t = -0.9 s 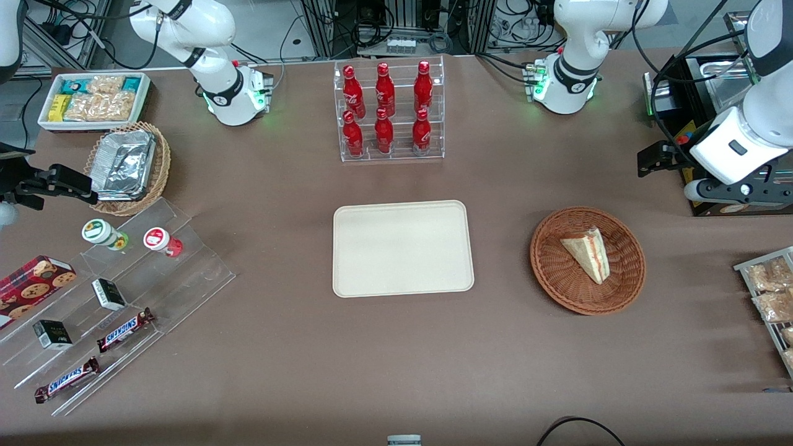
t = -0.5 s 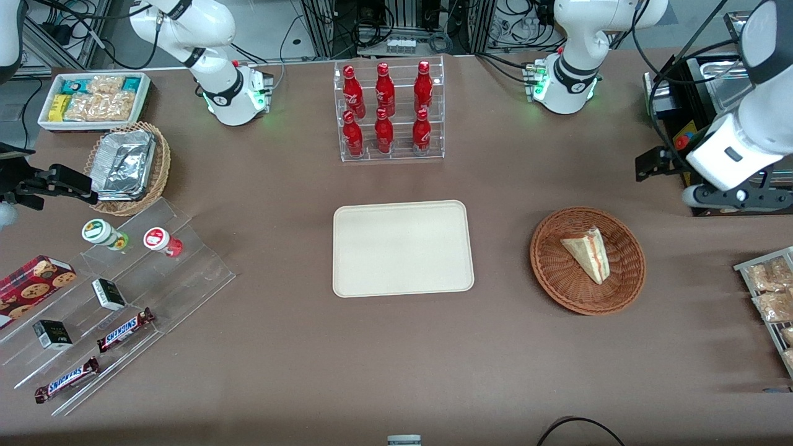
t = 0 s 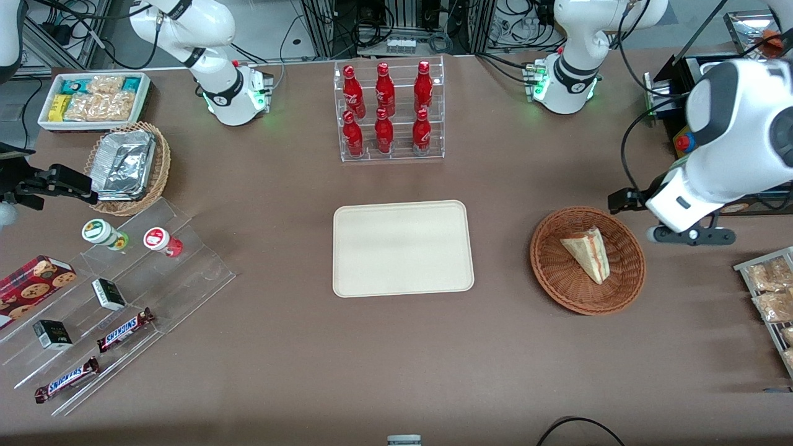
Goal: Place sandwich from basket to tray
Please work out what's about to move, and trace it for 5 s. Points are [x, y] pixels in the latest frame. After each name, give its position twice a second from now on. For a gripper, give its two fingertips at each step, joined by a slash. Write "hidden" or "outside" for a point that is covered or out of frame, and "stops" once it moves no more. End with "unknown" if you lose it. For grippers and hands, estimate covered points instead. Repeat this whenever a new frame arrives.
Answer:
triangular sandwich: [589, 253] [589, 253] [589, 253] [589, 253] [589, 253] [589, 253] [589, 253] [589, 252] [589, 250] [560, 250] [499, 249]
gripper: [613, 210]/[657, 212] [599, 224]/[639, 223] [587, 233]/[623, 227] [578, 244]/[608, 228] [576, 247]/[605, 231] [576, 249]/[605, 233] [573, 250]/[600, 235] [580, 245]/[590, 240] [588, 241]/[593, 238] [560, 234]/[566, 232] [491, 226]/[497, 225]

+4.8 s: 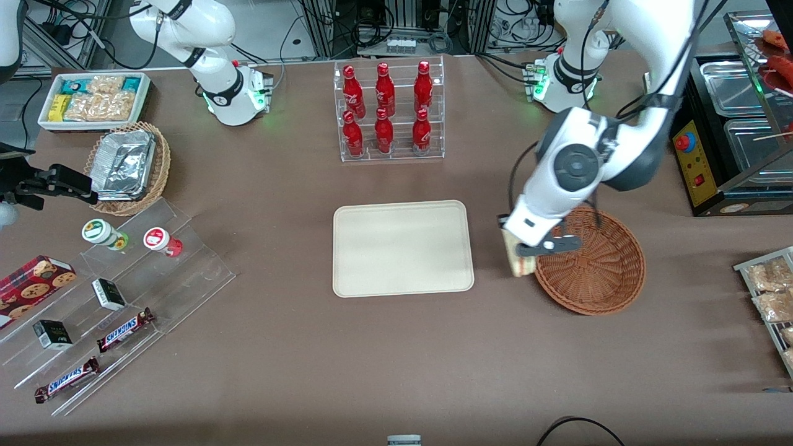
triangular sandwich: [518, 250] [456, 246] [421, 245] [408, 247] stops
gripper: [514, 229]/[521, 228] [447, 223]/[453, 223] [411, 227]/[417, 227] [405, 231]/[411, 231] [402, 232]/[407, 231] [400, 232]/[410, 232] [388, 235]/[419, 233] [390, 232]/[425, 231] [435, 236]/[476, 236] [489, 237]/[532, 236] [546, 229]/[590, 227]

